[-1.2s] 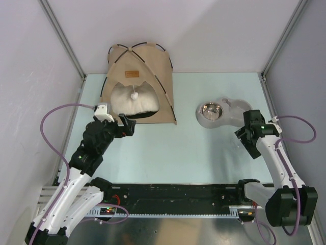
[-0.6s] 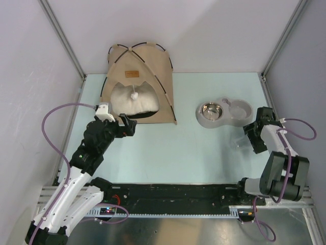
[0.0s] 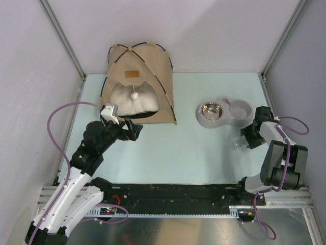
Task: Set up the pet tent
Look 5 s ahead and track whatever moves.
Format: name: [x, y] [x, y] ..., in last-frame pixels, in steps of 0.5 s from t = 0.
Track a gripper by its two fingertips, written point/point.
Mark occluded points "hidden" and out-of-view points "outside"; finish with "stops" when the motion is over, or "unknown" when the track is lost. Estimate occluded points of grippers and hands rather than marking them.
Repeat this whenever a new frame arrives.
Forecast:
clear plastic bottle: [242, 141] [223, 136] [202, 119] [186, 120] [181, 125] [179, 128] [175, 124] [160, 108] [149, 88] [146, 82] [146, 82]
robot's left gripper: [126, 122]/[142, 125] [143, 124]/[156, 130] [174, 118]/[186, 128] [160, 99]/[172, 103] [167, 106]/[175, 108] [171, 109]/[175, 109] [171, 109]/[174, 109] [148, 92]/[152, 91] [126, 75]/[127, 71] [124, 75]/[122, 69] [124, 78]/[121, 72]
robot's right gripper: [242, 137]/[248, 146] [221, 130]/[227, 139] [198, 112]/[204, 119] [180, 123]/[186, 121] [175, 133]/[181, 127] [173, 133]/[180, 126] [170, 137]/[181, 124] [172, 114]/[186, 106] [169, 82]/[177, 83] [154, 86]/[160, 84] [152, 87]/[160, 85]

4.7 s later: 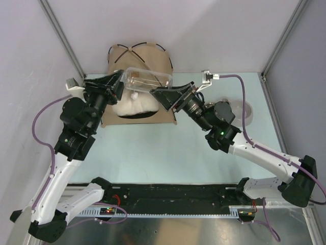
clear plastic bottle: [146, 81] [145, 82] [151, 82] [187, 81] [222, 91] [227, 92] [227, 90] stops
robot's left gripper: [124, 75]/[121, 70] [124, 79]/[121, 74] [124, 83]/[119, 69] [110, 99]/[115, 87] [113, 105]/[124, 96] [107, 107]/[118, 98] stops
robot's right gripper: [151, 89]/[158, 87] [153, 85]/[160, 83] [152, 82]/[160, 81] [195, 76]/[209, 79] [228, 82]/[242, 88] [227, 88]/[240, 92] [226, 85]/[239, 88] [225, 86]/[238, 89] [224, 85]/[237, 87] [224, 84]/[237, 86] [220, 86]/[237, 89]

